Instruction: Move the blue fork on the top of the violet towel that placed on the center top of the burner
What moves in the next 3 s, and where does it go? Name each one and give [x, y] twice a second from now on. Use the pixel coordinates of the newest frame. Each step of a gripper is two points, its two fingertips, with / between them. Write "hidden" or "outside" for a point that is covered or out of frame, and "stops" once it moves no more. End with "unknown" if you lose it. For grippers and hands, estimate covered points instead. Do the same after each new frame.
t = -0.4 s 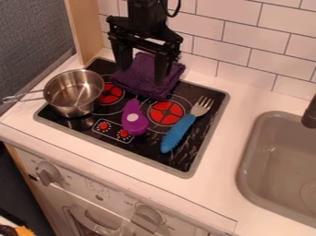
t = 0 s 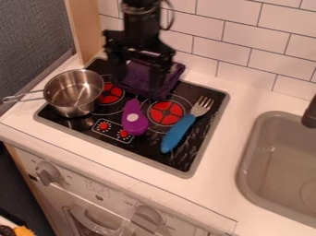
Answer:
blue-handled fork: [186, 125] [186, 125] [186, 125] [186, 125] [186, 125] [180, 116] [167, 79]
black robot gripper: [118, 80]/[154, 95] [129, 93]/[165, 108] [141, 107]/[176, 121] [153, 120]/[187, 134] [166, 126]/[190, 136] [167, 121]/[183, 129] [154, 86]/[171, 92]

